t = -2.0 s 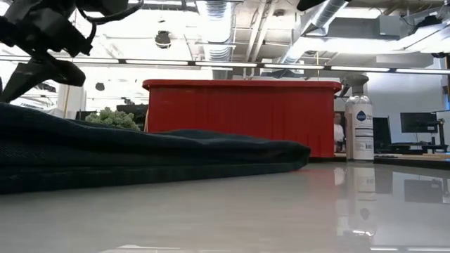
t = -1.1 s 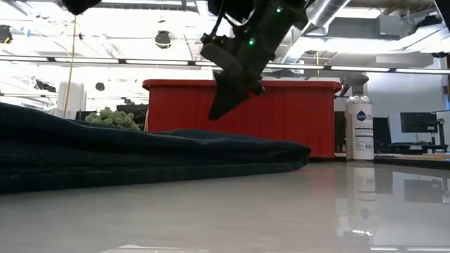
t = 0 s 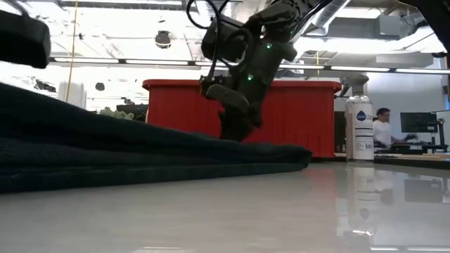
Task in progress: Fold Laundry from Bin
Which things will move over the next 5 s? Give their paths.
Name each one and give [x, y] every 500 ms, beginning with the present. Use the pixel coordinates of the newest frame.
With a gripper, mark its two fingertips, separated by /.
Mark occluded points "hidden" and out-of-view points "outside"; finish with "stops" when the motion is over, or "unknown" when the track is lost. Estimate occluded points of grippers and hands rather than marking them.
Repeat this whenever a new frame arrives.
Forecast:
dark blue jeans: [105, 149] [116, 145] [134, 147] [152, 148] [167, 149] [180, 149] [221, 149] [225, 148] [240, 146] [278, 140] [288, 139]
robot's left gripper: outside [14, 160]/[14, 160] [98, 151]/[98, 151] [114, 153]/[114, 153] [119, 153]/[119, 153] [136, 165]/[136, 165] [177, 80]/[177, 80] [241, 89]/[241, 89] [237, 169]/[237, 169] [265, 163]/[265, 163] [309, 87]/[309, 87]
robot's right gripper: [221, 163]/[221, 162] [256, 173]/[257, 173] [266, 120]/[267, 120] [306, 107]/[315, 108] [309, 158]/[325, 164] [326, 170]/[327, 171] [367, 154]/[368, 154] [367, 142]/[369, 142] [366, 124]/[367, 124] [346, 76]/[347, 77] [347, 74]/[349, 75]

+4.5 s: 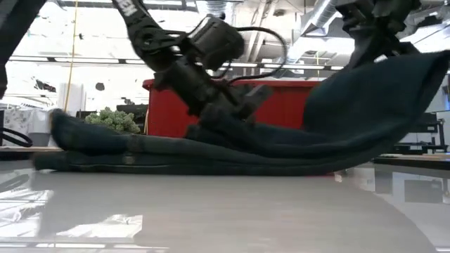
dark blue jeans: [278, 140] [288, 139] [298, 138] [300, 138] [296, 138] [295, 138] [295, 138] [305, 138] [327, 130] [325, 118] [308, 116]
robot's left gripper: [265, 163]/[265, 163] [309, 87]/[309, 87] [303, 98]/[303, 98] [291, 133]/[291, 133] [274, 156]/[274, 156] [268, 98]/[268, 98] [208, 119]/[208, 119] [185, 170]/[185, 170] [223, 167]/[223, 167] [238, 167]/[238, 167] [246, 159]/[246, 159]
robot's right gripper: [346, 76]/[347, 77] [347, 74]/[349, 75] [355, 76]/[356, 77] [356, 76]/[358, 77] [357, 75]/[359, 76] [359, 75]/[360, 76] [359, 76]/[361, 77] [359, 76]/[361, 76] [345, 58]/[346, 59] [301, 41]/[302, 42] [260, 24]/[261, 26]

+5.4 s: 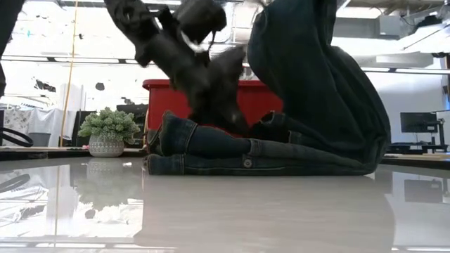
dark blue jeans: [302, 114] [302, 115] [305, 114] [310, 111] [304, 113] [294, 120] [290, 124] [287, 127] [284, 134] stops
robot's left gripper: [248, 131]/[248, 131] [180, 111]/[180, 111] [166, 155]/[166, 155] [191, 167]/[191, 167] [217, 152]/[217, 152] [215, 154]/[215, 154] [214, 154]/[214, 154] [215, 153]/[215, 153] [215, 152]/[215, 152] [215, 140]/[215, 140] [216, 133]/[216, 133]
robot's right gripper: [258, 23]/[259, 25] [261, 28]/[262, 30] [262, 28]/[262, 30] [262, 26]/[263, 28] [251, 30]/[252, 32] [223, 63]/[224, 65] [218, 67]/[219, 71] [217, 63]/[223, 76] [217, 38]/[224, 63] [271, 95]/[272, 95] [306, 107]/[306, 107]

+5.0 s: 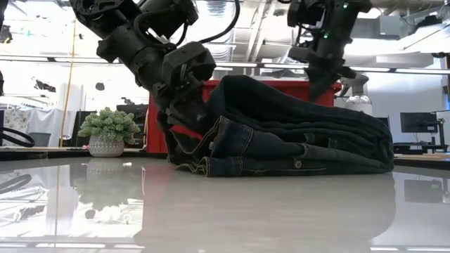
dark blue jeans: [283, 134] [278, 132] [268, 127] [266, 129] [267, 133] [267, 138] [266, 140] [265, 141] [263, 142] stops
robot's left gripper: [216, 133]/[216, 133] [216, 125]/[216, 125] [181, 87]/[181, 87] [219, 35]/[219, 35] [239, 106]/[239, 106] [225, 146]/[225, 146] [217, 154]/[217, 154] [215, 156]/[215, 156] [213, 158]/[213, 158] [231, 109]/[231, 109] [238, 58]/[238, 58]
robot's right gripper: [306, 107]/[306, 107] [293, 147]/[294, 147] [286, 160]/[286, 160] [285, 160]/[285, 160] [287, 161]/[287, 161] [271, 112]/[272, 113] [251, 126]/[251, 126] [238, 98]/[239, 99] [285, 106]/[285, 106] [311, 176]/[311, 176] [311, 177]/[311, 177]

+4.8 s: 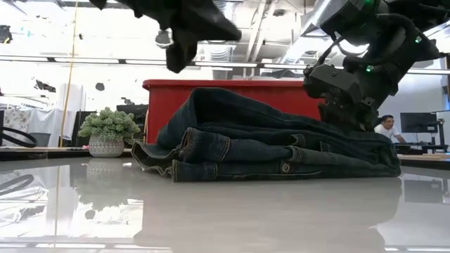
dark blue jeans: [262, 142] [262, 145] [263, 148] [263, 151] [255, 148] [248, 146] [245, 146] [246, 148] [251, 153] [274, 153] [319, 153]
robot's left gripper: [238, 34]/[238, 34] [265, 88]/[265, 88] [252, 152]/[252, 152] [233, 180]/[233, 180] [245, 85]/[245, 85] [193, 104]/[193, 104] [168, 144]/[168, 144] [174, 141]/[174, 141] [174, 143]/[174, 143] [180, 65]/[180, 65] [170, 70]/[170, 70]
robot's right gripper: [311, 176]/[311, 176] [311, 177]/[311, 177] [293, 136]/[293, 136] [253, 128]/[253, 128] [243, 163]/[243, 163] [243, 163]/[243, 163] [240, 144]/[240, 144] [228, 95]/[228, 95] [238, 199]/[238, 199] [253, 192]/[253, 192] [272, 190]/[273, 190]

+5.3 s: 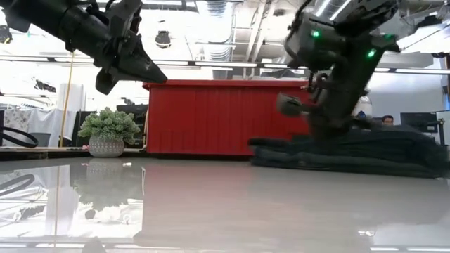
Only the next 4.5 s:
dark blue jeans: [354, 152] [380, 151] stops
robot's left gripper: [166, 78]/[166, 78] [165, 82]/[165, 82] [166, 82]/[166, 82] [169, 87]/[169, 87] [170, 88]/[170, 88] [170, 88]/[170, 88] [172, 85]/[172, 85] [200, 22]/[200, 20] outside [210, 50]/[216, 48]
robot's right gripper: [316, 165]/[316, 165] [332, 126]/[332, 126] [430, 150]/[430, 150] [380, 119]/[381, 119] outside outside outside [363, 92]/[364, 92] [284, 26]/[291, 28] [294, 49]/[304, 51]

